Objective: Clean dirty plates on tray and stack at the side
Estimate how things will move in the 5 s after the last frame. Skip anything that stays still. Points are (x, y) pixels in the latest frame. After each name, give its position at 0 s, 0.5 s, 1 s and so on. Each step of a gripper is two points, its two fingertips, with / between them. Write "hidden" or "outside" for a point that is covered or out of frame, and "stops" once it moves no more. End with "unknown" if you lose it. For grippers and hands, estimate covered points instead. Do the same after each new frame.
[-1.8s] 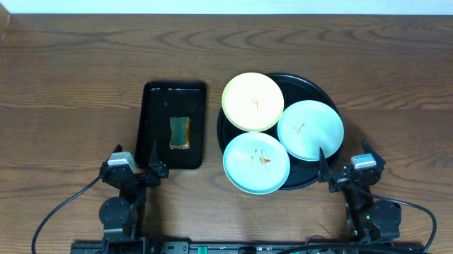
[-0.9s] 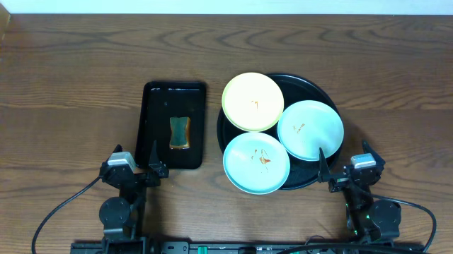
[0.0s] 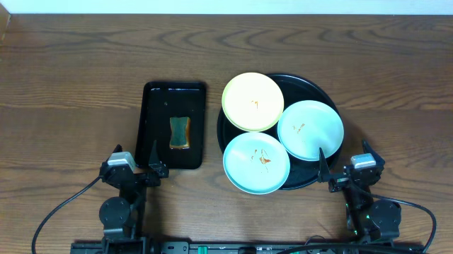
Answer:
green and orange sponge: (180, 133) (180, 133) (180, 133) (180, 133) (180, 133) (180, 133) (180, 133) (180, 133) (180, 133) (179, 127) (177, 121)
robot's left gripper: (121, 147)/(155, 143) (121, 147)/(155, 143) (121, 147)/(156, 143) (124, 156)/(158, 151) (117, 138)/(153, 130) (122, 138)/(157, 127) (134, 100)/(165, 92) (166, 125)/(189, 123) (171, 132)/(186, 131) (177, 134)/(180, 134) (176, 125)/(177, 124)
robot's right gripper: (321, 149)/(360, 141) (321, 149)/(360, 141) (320, 149)/(359, 141) (324, 153)/(362, 147) (325, 145)/(364, 141) (323, 133)/(362, 129) stops

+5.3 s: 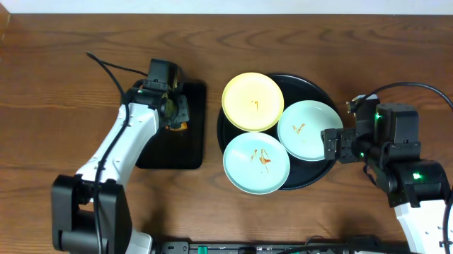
green and orange sponge: (176, 117) (177, 132) (175, 126) stops
robot's left gripper: (174, 115)/(175, 115) (175, 131)/(176, 131) (169, 116)/(170, 115) stops
robot's right gripper: (322, 134)/(361, 129) (322, 136)/(361, 132) (334, 130)/(367, 134) (336, 135)/(349, 138) (338, 143)/(338, 143) (339, 143)/(340, 143) (346, 133)/(347, 133) (345, 140)/(346, 140) (336, 127)/(353, 131) (326, 115)/(346, 112) (324, 126)/(339, 123)

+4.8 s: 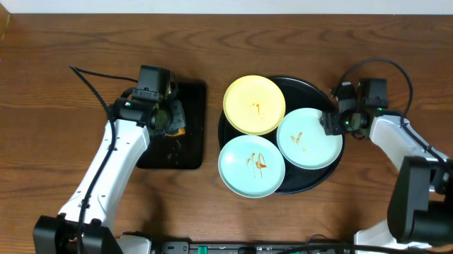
green and orange sponge: (175, 123) (175, 123) (175, 123) (175, 123) (177, 123) (178, 115) (173, 88) (169, 70) (166, 58) (164, 47) (155, 36)
light blue plate: (309, 138) (309, 140) (309, 140) (307, 141) (303, 146) stops
light blue plate: (251, 167) (249, 165) (249, 165) (249, 165) (241, 162) (238, 160) stops
robot's left gripper: (170, 119)/(172, 118) (170, 119)/(172, 119) (170, 120)/(171, 119) (170, 120)/(171, 119) (172, 120)/(173, 120) (174, 117)/(175, 117) (168, 81)/(170, 81) (166, 75)/(168, 75) (166, 74)/(168, 74) (163, 53)/(165, 53) (152, 37)/(154, 37)
robot's right gripper: (322, 121)/(341, 118) (322, 129)/(340, 126) (323, 115)/(343, 111) (321, 129)/(335, 126) (326, 142)/(331, 141) (330, 146)/(330, 146) stops

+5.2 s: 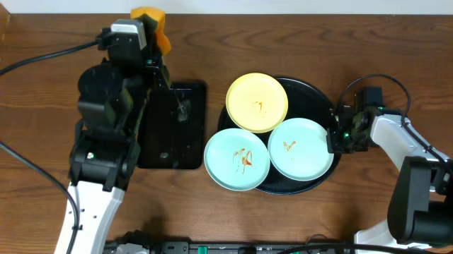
green and orange sponge: (151, 32) (144, 28) (140, 27) (140, 27) (150, 39) (160, 75) (169, 117) (188, 127) (239, 121) (295, 136) (303, 154)
robot's left gripper: (149, 34)/(151, 34) (141, 30)/(142, 31) (139, 30)/(141, 30) (139, 30)/(141, 30) (145, 38)/(146, 38) (169, 107)/(170, 107) (172, 131)/(173, 131) (178, 131)/(179, 131) (244, 115)/(245, 115) (294, 139)/(296, 139) (301, 156)/(303, 157)

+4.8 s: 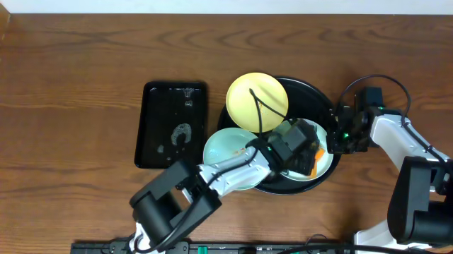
green and orange sponge: (312, 161) (285, 140) (304, 136) (302, 139) (280, 141) (241, 113) (191, 116) (169, 116) stops
light blue plate: (301, 150) (300, 150) (300, 150) (300, 150) (299, 148) (294, 139) (312, 123) (311, 125) (309, 111) (346, 112) (375, 117)
yellow plate: (257, 102) (257, 102) (257, 102) (257, 102) (256, 101) (249, 95) stops
robot's left gripper: (310, 160)/(311, 160) (282, 140)/(283, 140) (303, 134)/(304, 134) (299, 139)/(300, 139) (280, 148)/(282, 148) (235, 121)/(236, 121) (183, 112)/(184, 112) (163, 112)/(165, 111) stops
robot's right gripper: (329, 147)/(329, 147) (329, 147)/(329, 147) (328, 148)/(328, 148) (328, 148)/(328, 148) (328, 147)/(328, 147) (324, 134)/(324, 134) (346, 117)/(346, 117) (337, 113)/(337, 113) (332, 102)/(332, 102) (369, 109)/(369, 109) (419, 135)/(419, 135)

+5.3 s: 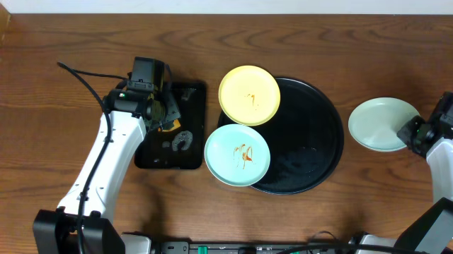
green and orange sponge: (169, 118) (169, 118) (169, 118) (169, 119) (169, 119) (202, 129) (243, 141) (284, 153) (289, 156) (279, 154) (260, 149)
light blue plate: (384, 124) (376, 122) stops
light blue plate: (237, 155) (237, 155) (238, 159) (239, 164) (240, 169) (250, 167) (263, 163) (275, 159) stops
robot's left gripper: (163, 114)/(164, 114) (163, 114)/(164, 114) (163, 114)/(164, 114) (163, 114)/(164, 114) (163, 115)/(164, 115) (180, 112)/(181, 111) (255, 125)/(256, 125) (283, 152)/(284, 152) (291, 156)/(293, 156) (276, 148)/(278, 148) (257, 140)/(258, 140)
robot's right gripper: (415, 136)/(417, 138) (349, 112)/(366, 127) (288, 144)/(306, 150) (264, 168)/(274, 170) (270, 172)/(271, 172) (286, 160)/(286, 160) (304, 165)/(304, 165) (306, 166)/(306, 166) stops

